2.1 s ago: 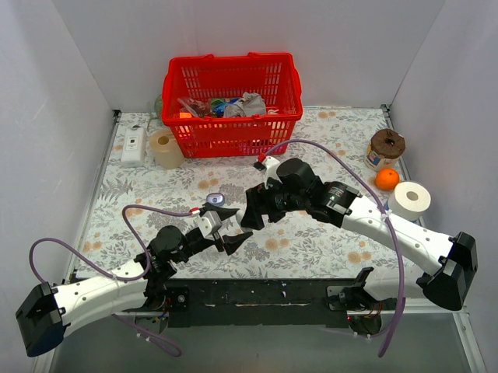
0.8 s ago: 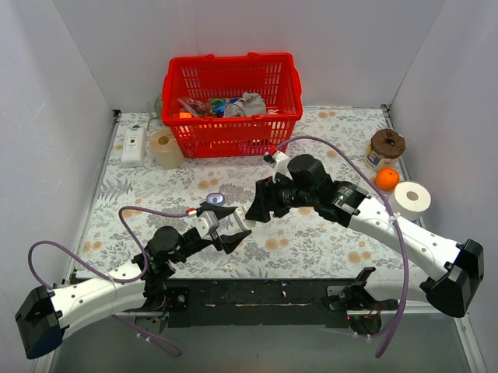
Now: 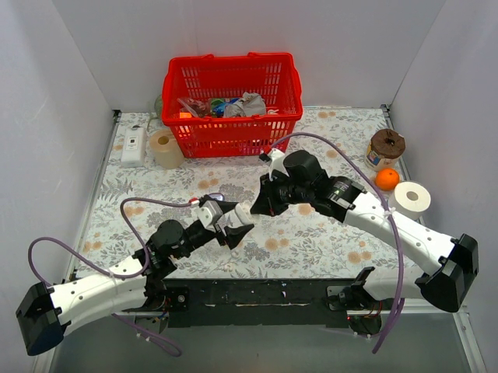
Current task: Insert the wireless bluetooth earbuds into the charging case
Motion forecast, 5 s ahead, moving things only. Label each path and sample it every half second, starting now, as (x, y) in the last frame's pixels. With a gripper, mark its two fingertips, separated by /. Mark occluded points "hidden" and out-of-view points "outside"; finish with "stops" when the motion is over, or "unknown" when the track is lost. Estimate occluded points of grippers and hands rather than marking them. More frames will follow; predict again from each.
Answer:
white charging case: (244, 213) (256, 205) (262, 208) (251, 220) (247, 220) (239, 217) (210, 213) stops
robot's left gripper: (240, 204)/(254, 224) (239, 206)/(256, 231) (252, 217)/(255, 237) (256, 219)/(257, 234) (256, 223)/(256, 229) (243, 219)/(245, 226) (214, 214)/(218, 219) stops
robot's right gripper: (252, 209)/(252, 209) (263, 193)/(263, 193) (266, 199)/(266, 199) (255, 210)/(255, 210) (254, 211)/(254, 211) (265, 196)/(282, 176) (255, 253)/(261, 244) (245, 257)/(249, 252) (242, 256)/(242, 256) (238, 251)/(238, 251) (236, 243)/(240, 239)

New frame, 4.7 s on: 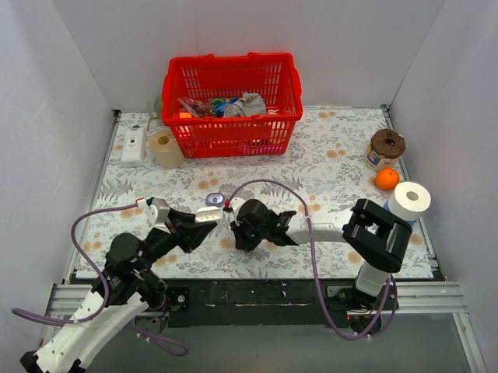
robot's right gripper: (237, 245)/(237, 245) (237, 243)/(243, 240) (234, 251)/(242, 247) (234, 252)/(242, 248) (229, 253)/(236, 249) (235, 249)/(245, 245) (244, 253)/(244, 253) (235, 252)/(235, 252) (235, 248)/(240, 245) (232, 249)/(240, 245) (225, 251)/(234, 246)

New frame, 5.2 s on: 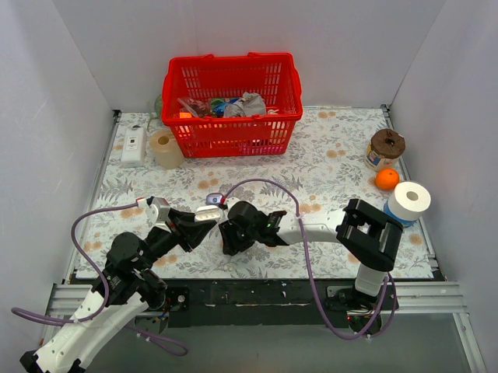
white charging case: (208, 214) (208, 214) (208, 214) (208, 214) (208, 214) (216, 215) (230, 217) (241, 223) (250, 227) (249, 226) (247, 224)
robot's left gripper: (211, 214)/(215, 219) (211, 215)/(215, 220) (211, 215)/(215, 220) (211, 215)/(215, 220) (211, 215)/(216, 220) (211, 215)/(215, 220) (232, 217)/(235, 223) (253, 226)/(254, 233) stops
robot's right gripper: (224, 251)/(233, 246) (228, 252)/(237, 246) (227, 251)/(236, 246) (225, 251)/(233, 246) (223, 255)/(226, 253) (236, 251)/(238, 249) (250, 206)/(252, 204) (267, 227)/(268, 224) (258, 229)/(259, 226) (250, 228)/(251, 226) (249, 229)/(249, 227)

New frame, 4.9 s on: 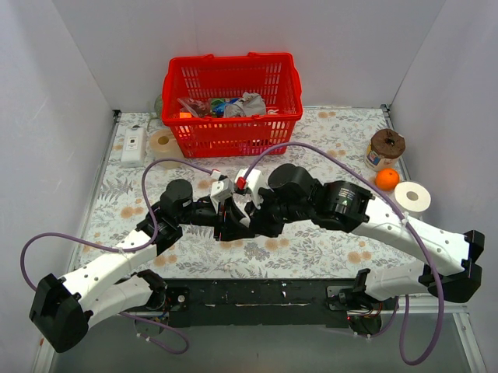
white charging case: (248, 225) (246, 225) (245, 229) (247, 230) (248, 230) (248, 230) (249, 230) (250, 229) hidden (254, 217) (250, 200)
robot's left gripper: (255, 229)/(255, 235) (249, 226)/(250, 233) (248, 232)/(248, 239) (252, 231)/(252, 237) (252, 235)/(252, 241) (253, 235)/(252, 241) (253, 235)/(252, 242) (255, 232)/(255, 239) (258, 228)/(257, 234) (258, 219)/(259, 224) (250, 206)/(254, 209)
robot's right gripper: (249, 228)/(250, 226) (254, 225)/(255, 223) (261, 208)/(263, 206) (250, 229)/(250, 226) (253, 232)/(254, 230) (250, 232)/(251, 229) (249, 230)/(250, 227) (247, 223)/(249, 221) (247, 224)/(251, 214) (249, 207)/(257, 196) (285, 206)/(299, 196)

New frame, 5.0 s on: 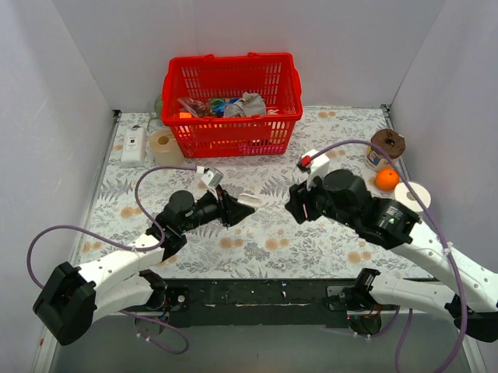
white charging case: (250, 200) (235, 206) (235, 210) (235, 211) (234, 212) (234, 215) (239, 220) (242, 225) (241, 230) (240, 235) (239, 237)
small white earbud: (279, 265) (279, 265) (279, 265) (279, 265) hidden hidden hidden (266, 230) (259, 234) (252, 238) (247, 240)
robot's left gripper: (250, 206)/(254, 209) (237, 209)/(241, 213) (237, 214)/(241, 217) (237, 214)/(241, 218) (237, 217)/(240, 221) (236, 218)/(240, 222) (237, 220)/(240, 224) (250, 233)/(250, 239) (250, 234)/(250, 241) (247, 239)/(246, 246) (247, 240)/(246, 247)
robot's right gripper: (285, 205)/(299, 195) (285, 257)/(297, 249) (283, 264)/(295, 256) (283, 264)/(293, 256) (278, 265)/(287, 258) (278, 266)/(280, 264) (284, 253)/(284, 253) (272, 241)/(272, 241) (260, 242)/(260, 242) (251, 239)/(251, 239) (249, 240)/(249, 240)

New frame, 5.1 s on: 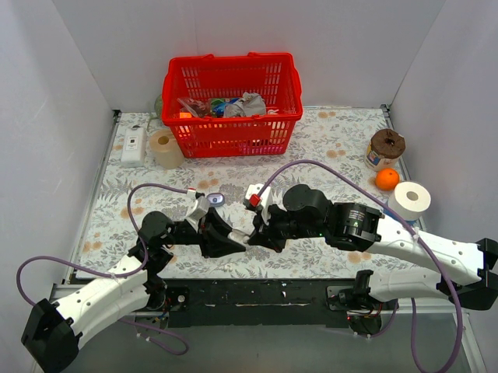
white charging case: (239, 237) (239, 238) (239, 240) (240, 241) (239, 240) (238, 235) (232, 230) (217, 225) (207, 225) stops
small white earbud: (247, 240) (246, 242) (245, 244) (246, 245) (244, 244) (243, 240) (237, 233) (223, 228) (213, 228) stops
robot's left gripper: (246, 240)/(246, 248) (246, 241)/(245, 248) (246, 244)/(244, 251) (247, 244)/(245, 251) (246, 244)/(245, 251) (246, 238)/(245, 246) (238, 230)/(239, 238) (223, 226)/(225, 233) (212, 225)/(215, 233) stops
robot's right gripper: (248, 240)/(248, 240) (248, 241)/(248, 241) (248, 245)/(248, 245) (249, 246)/(249, 246) (248, 244)/(248, 243) (248, 248)/(251, 237) (270, 241)/(277, 228) (258, 270)/(262, 263) (233, 262)/(238, 255) (233, 267)/(233, 267) (233, 274)/(233, 274)

